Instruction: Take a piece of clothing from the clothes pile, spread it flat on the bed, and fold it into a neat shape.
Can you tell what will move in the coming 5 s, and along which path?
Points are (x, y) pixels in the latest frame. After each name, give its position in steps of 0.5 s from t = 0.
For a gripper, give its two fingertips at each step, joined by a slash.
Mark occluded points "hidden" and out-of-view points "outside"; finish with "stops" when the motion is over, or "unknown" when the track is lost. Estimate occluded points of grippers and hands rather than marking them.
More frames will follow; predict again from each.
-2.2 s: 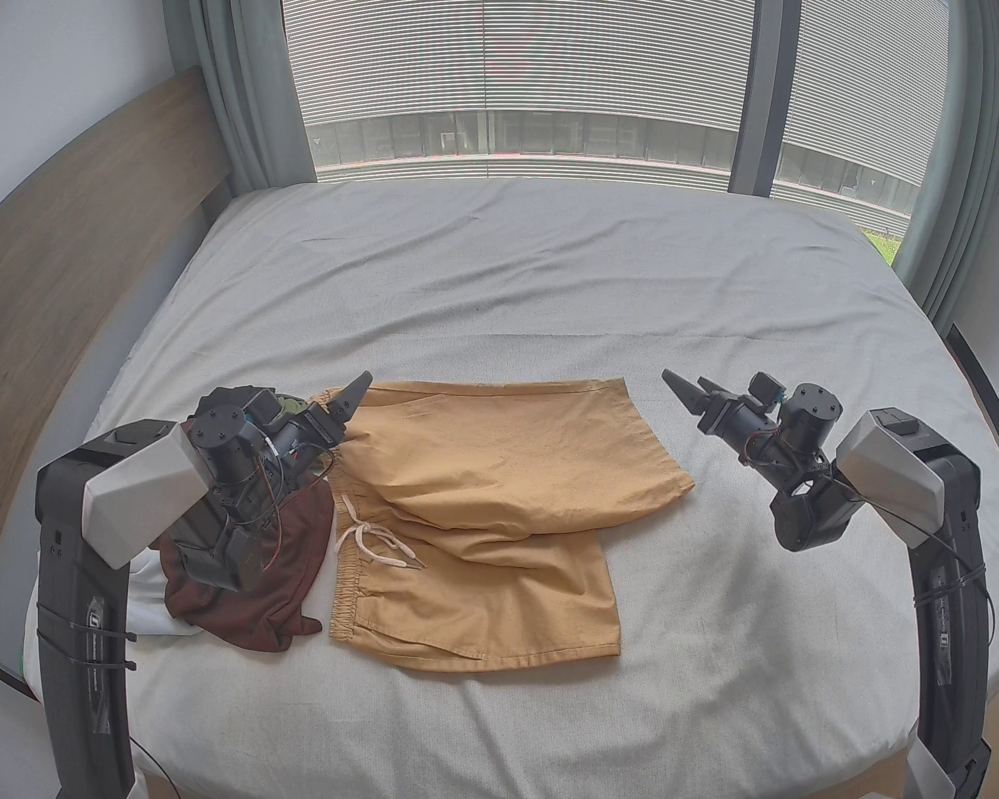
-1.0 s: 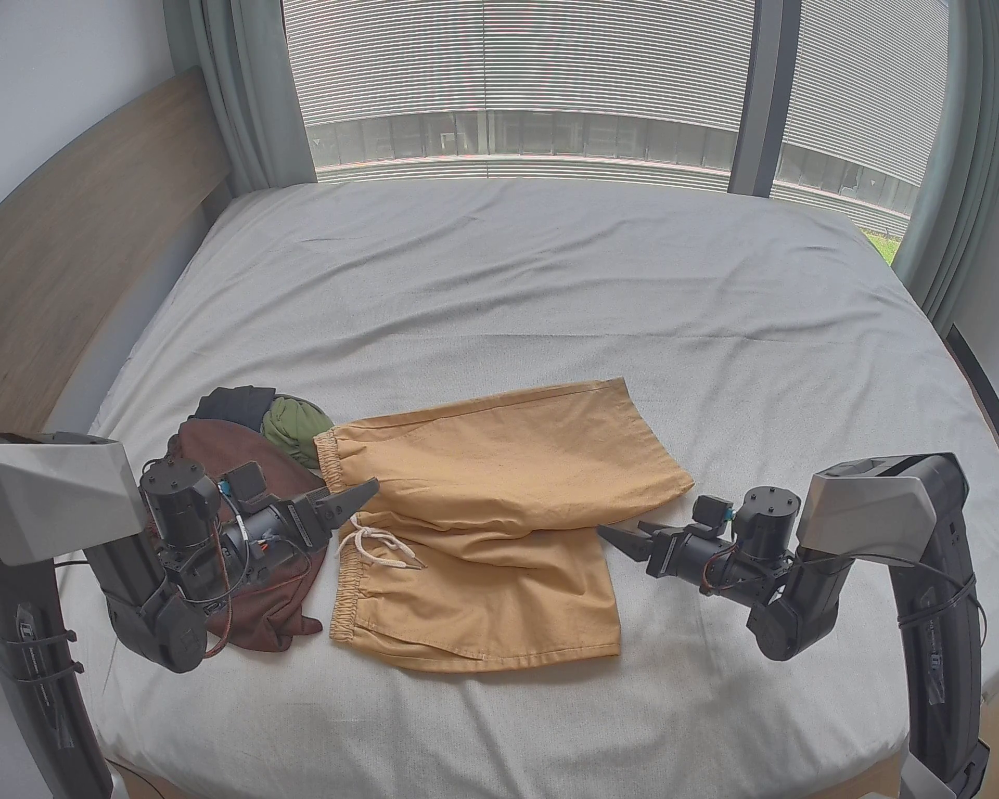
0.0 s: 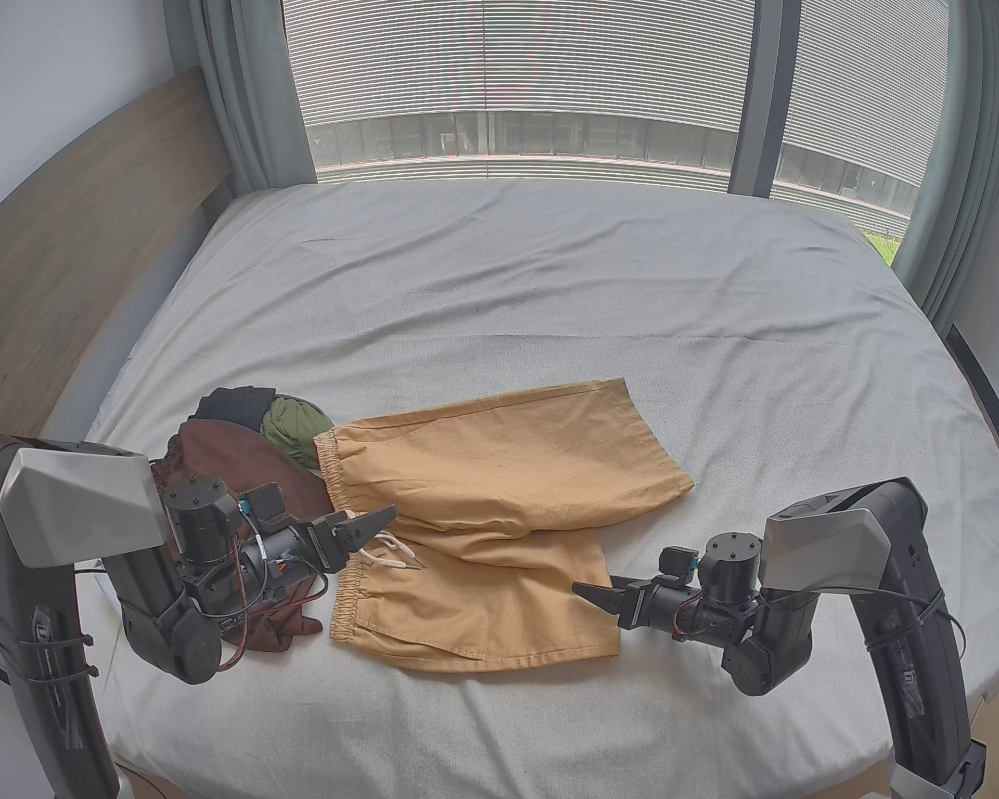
robot's left gripper: (344, 512)/(392, 508) (346, 517)/(394, 513) (347, 521)/(395, 517) (346, 521)/(394, 517) (345, 521)/(392, 517) (346, 526)/(393, 522) (346, 529)/(394, 525) stops
robot's right gripper: (575, 584)/(607, 579) (598, 568)/(600, 568) (602, 548)/(603, 548) (571, 546)/(573, 545) (493, 536)/(495, 535) (459, 557)/(461, 556) (409, 594)/(454, 584) (403, 613)/(448, 607) (491, 570)/(533, 568) (550, 573)/(591, 565) (535, 614)/(576, 597)

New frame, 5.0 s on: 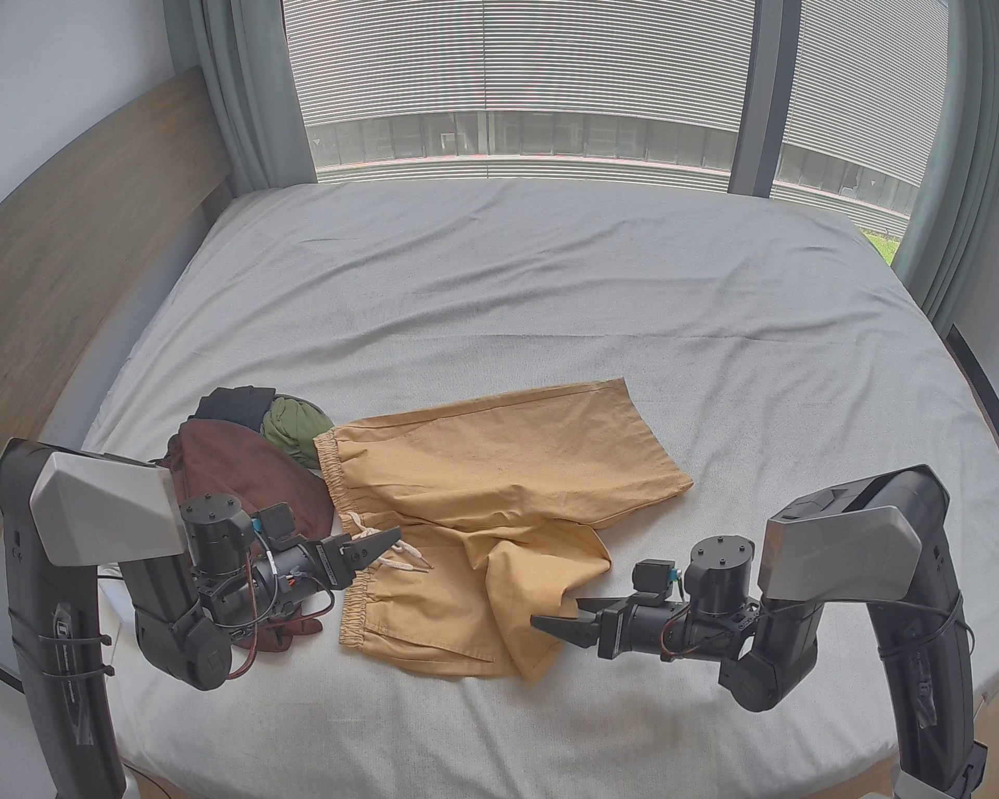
robot's right gripper: (535, 614)/(576, 597) (507, 636)/(549, 614) (508, 637)/(510, 636) (463, 591)/(465, 590) (425, 594)/(427, 593) (395, 618)/(427, 609) (439, 678)/(488, 655) (505, 672)/(552, 643) (522, 651)/(567, 620) (498, 642)/(543, 609) (523, 626)/(528, 622)

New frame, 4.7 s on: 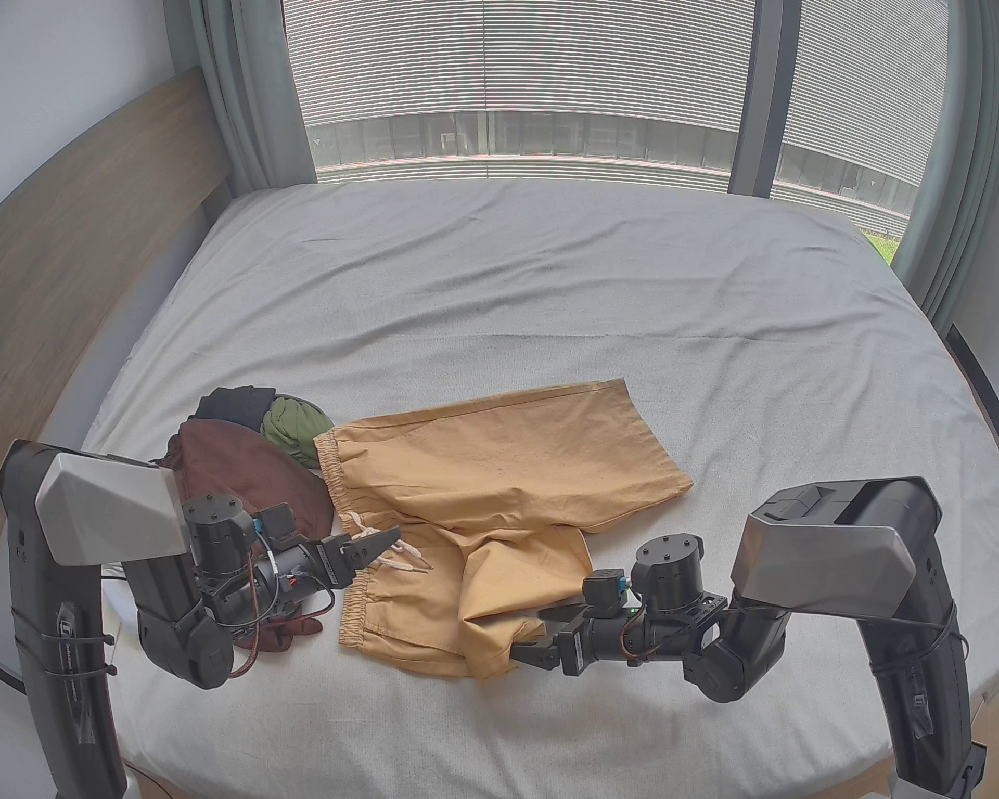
tan drawstring shorts: (482, 515) (484, 516) (489, 519) (495, 519) (498, 516) (501, 513) (501, 508) (500, 503) (499, 497) (498, 491) (499, 503)
robot's right gripper: (499, 641)/(542, 609) (533, 625)/(535, 623) (610, 574)/(613, 573) (653, 534)/(656, 532) (675, 492)/(678, 490) (682, 501)/(685, 499) (679, 462)/(682, 460) (645, 435)/(649, 433) (671, 405)/(674, 403) (661, 380)/(664, 378) (672, 447)/(675, 444)

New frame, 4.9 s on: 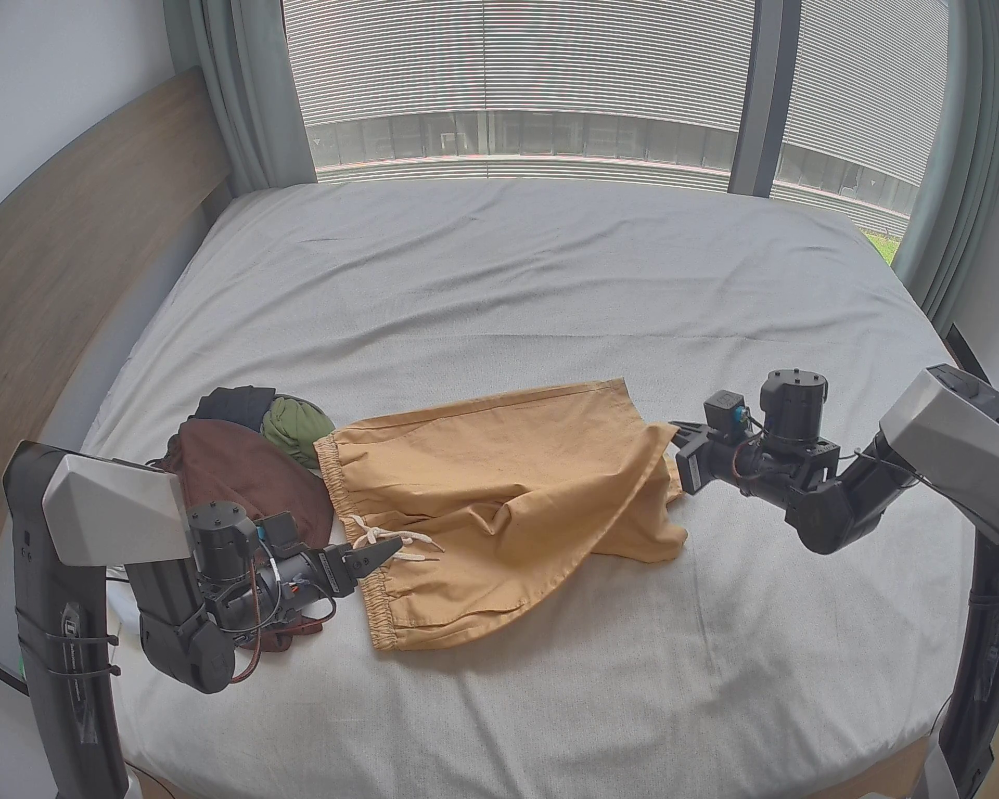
tan drawstring shorts: (498, 501) (506, 510) (510, 517) (510, 518) (510, 518) (510, 518) (510, 518) (509, 524) (506, 533) (504, 545) (504, 545)
robot's left gripper: (350, 544)/(398, 540) (349, 547)/(396, 542) (348, 557)/(395, 552) (348, 567)/(395, 562) (347, 610)/(394, 605) (357, 631)/(405, 627) (379, 631)/(428, 627) (397, 631)/(410, 630) (359, 647)/(363, 647) (339, 649)/(342, 649) (321, 647)/(366, 647)
robot's right gripper: (667, 425)/(670, 422) (694, 530)/(697, 527) (705, 600)/(708, 597) (688, 615)/(709, 598) (676, 644)/(727, 604) (672, 570)/(720, 545) (668, 533)/(712, 516) (679, 512)/(722, 498) (679, 521)/(721, 507) (677, 531)/(719, 523) (672, 523)/(709, 534)

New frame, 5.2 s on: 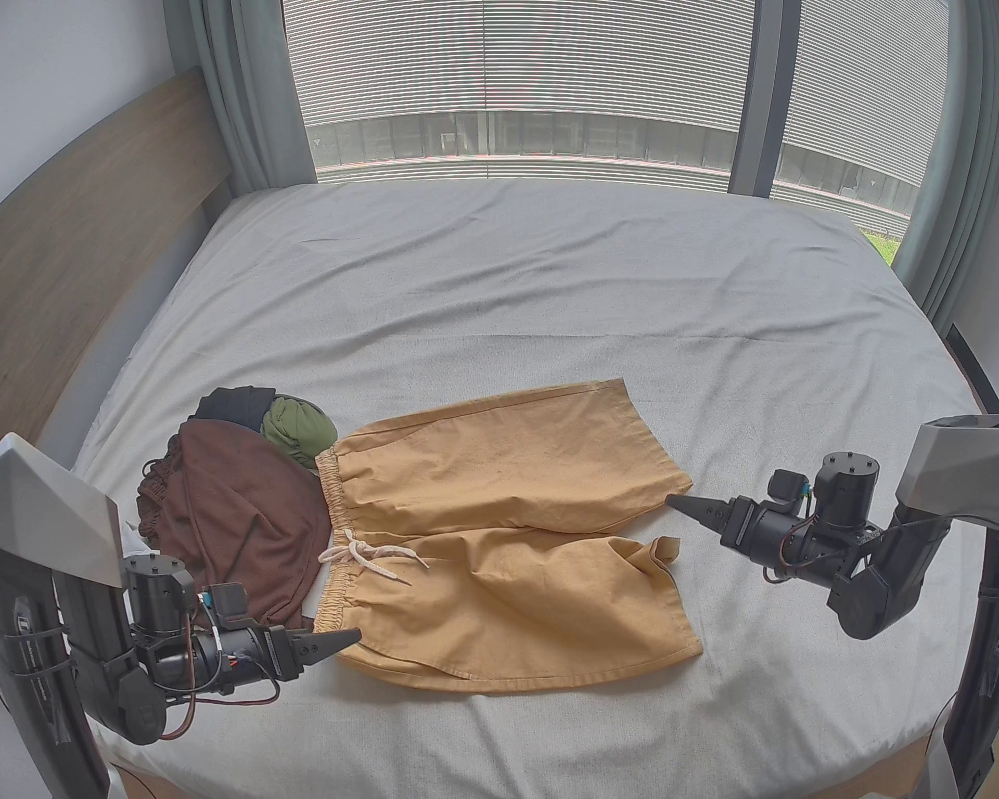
robot's left gripper: (312, 633)/(358, 635) (317, 595)/(363, 602) (337, 615)/(384, 624) (346, 627)/(393, 637) (351, 635)/(399, 645) (357, 642)/(405, 653) (364, 649)/(412, 661) (366, 656)/(414, 667) stops
robot's right gripper: (670, 498)/(704, 517) (664, 461)/(698, 488) (653, 501)/(690, 530) (635, 518)/(674, 547) (635, 528)/(675, 556) (657, 524)/(659, 526) (660, 490)/(662, 492) (667, 476)/(669, 477) (675, 478)/(678, 479) (682, 474)/(685, 475) (683, 472)/(686, 473)

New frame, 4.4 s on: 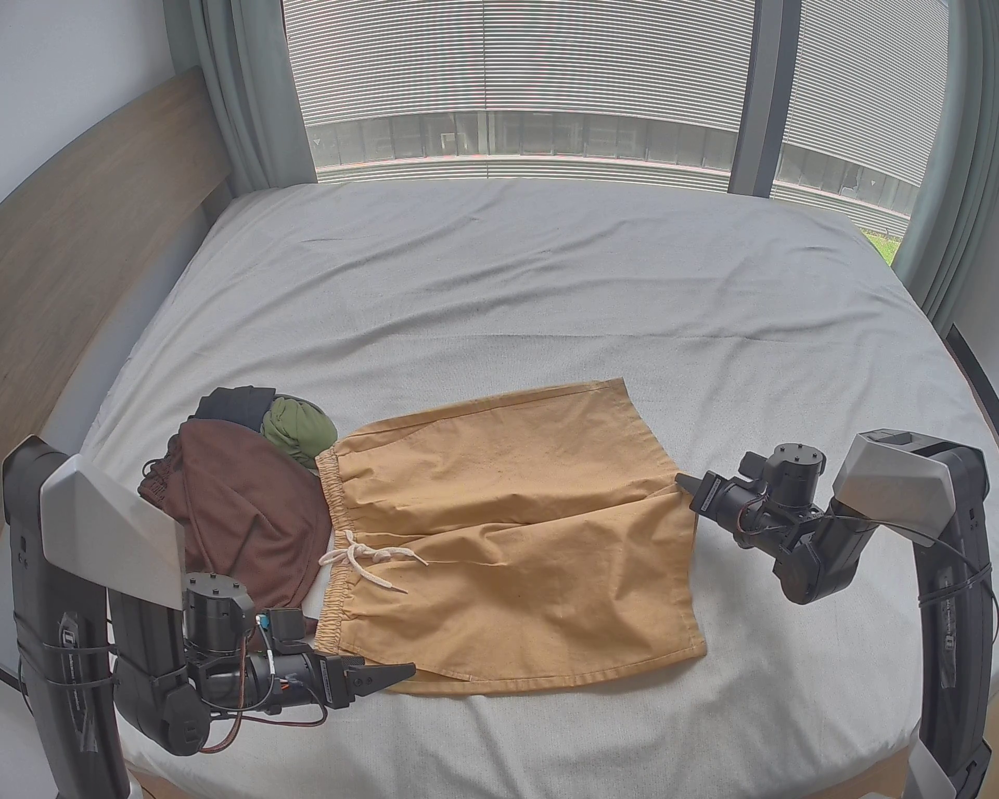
robot's left gripper: (363, 659)/(411, 668) (360, 657)/(409, 666) (340, 646)/(387, 650) (318, 637)/(363, 637) (309, 651)/(357, 651) (315, 658)/(363, 659) (337, 657)/(341, 657) stops
robot's right gripper: (681, 474)/(683, 475) (683, 473)/(685, 474) (698, 429)/(735, 448) (710, 404)/(748, 424) (711, 402)/(748, 422) (711, 404)/(748, 424) (707, 452)/(751, 461) (698, 582)/(748, 576) (685, 623)/(734, 620) (659, 633)/(709, 635) (643, 638)/(693, 645)

